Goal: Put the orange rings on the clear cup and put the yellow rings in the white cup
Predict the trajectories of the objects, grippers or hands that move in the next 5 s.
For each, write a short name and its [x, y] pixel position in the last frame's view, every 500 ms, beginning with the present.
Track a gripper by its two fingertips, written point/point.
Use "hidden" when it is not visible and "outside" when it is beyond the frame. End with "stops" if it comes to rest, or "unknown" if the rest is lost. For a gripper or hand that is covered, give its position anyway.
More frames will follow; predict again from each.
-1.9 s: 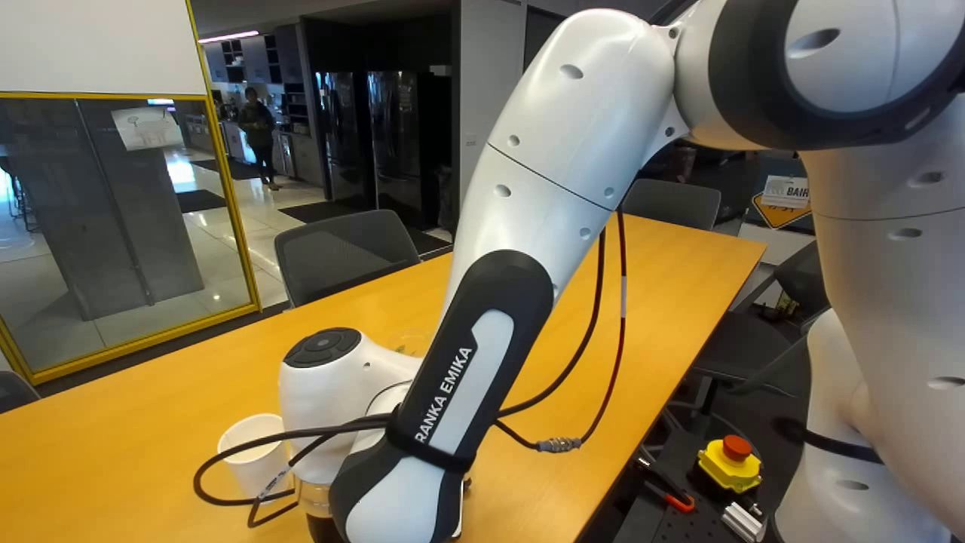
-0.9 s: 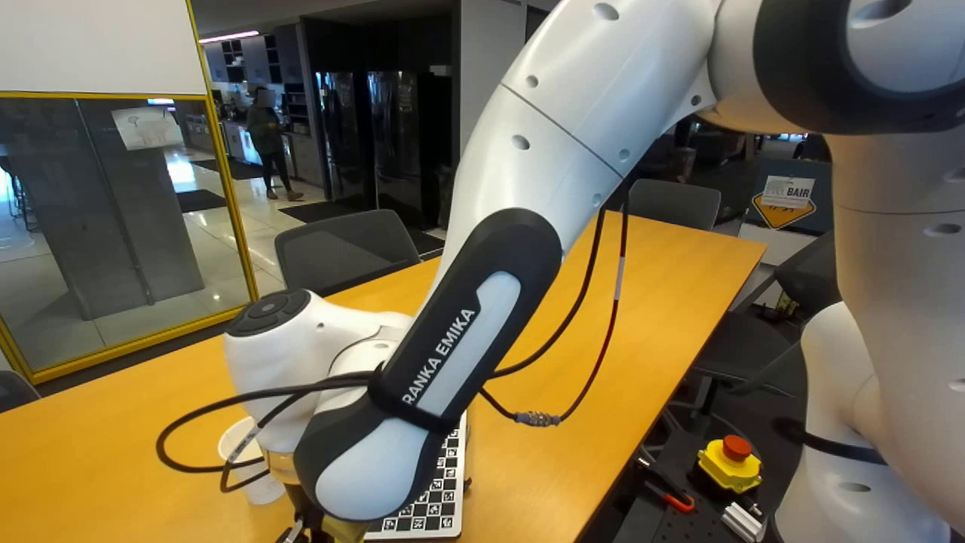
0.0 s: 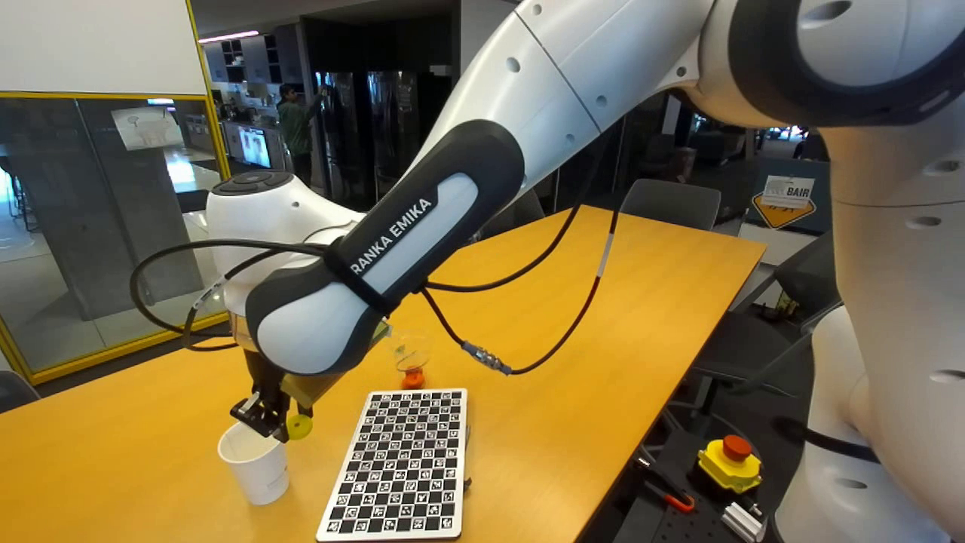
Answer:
yellow ring: [299, 427] [280, 419] hidden hidden hidden hidden hidden hidden hidden hidden hidden
gripper: [304, 415]/[283, 435] [278, 410]/[257, 431] [266, 416]/[242, 440] [275, 398]/[228, 444] [309, 414]/[264, 464] [368, 464]/[326, 520] [409, 496]/outside [428, 515]/outside [437, 509]/outside [448, 528]/outside [449, 541]/outside

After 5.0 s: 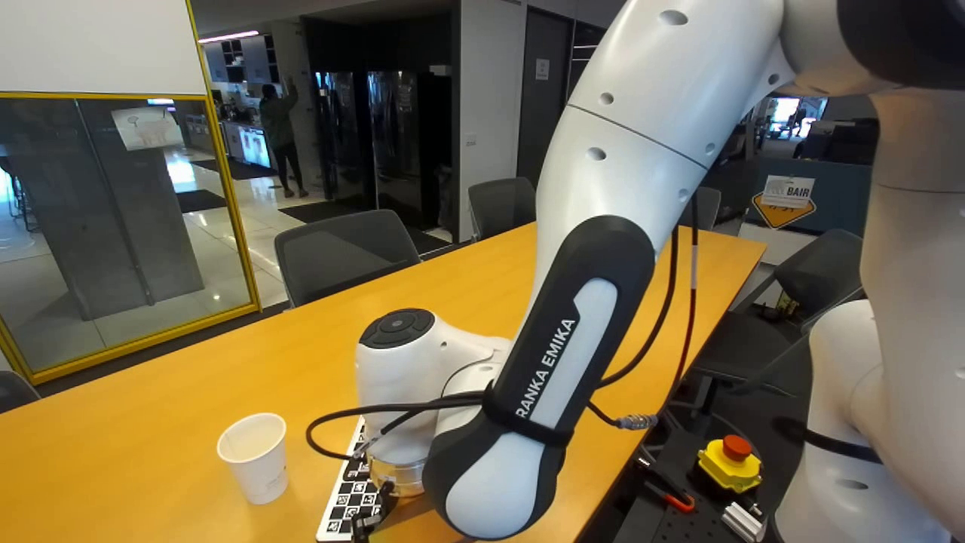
orange ring: hidden hidden hidden hidden hidden hidden [407, 444] [406, 378] [407, 358] [408, 337] hidden
gripper: [449, 541]/outside outside outside outside outside [427, 537]/outside [417, 430]/[391, 439] [417, 358]/[396, 364] [418, 335]/[400, 341] [418, 331]/[400, 336] [425, 327]/[391, 337]

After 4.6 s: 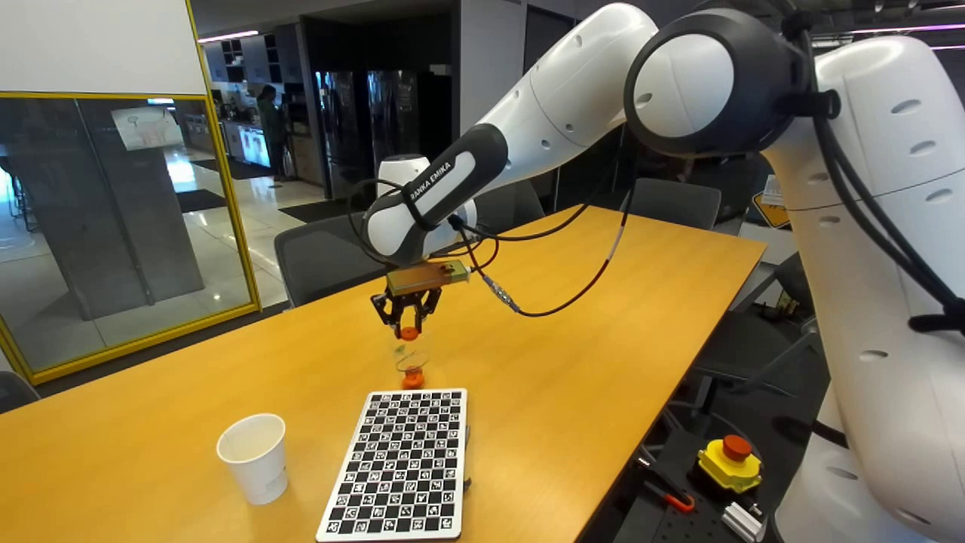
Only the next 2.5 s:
orange ring: [409, 333] hidden hidden hidden hidden [410, 367]
gripper: [418, 331]/[400, 336] [426, 326]/[389, 336] [426, 336]/[387, 352] [463, 359]/[429, 386] [531, 367]/[506, 398] [580, 342]/[560, 368]

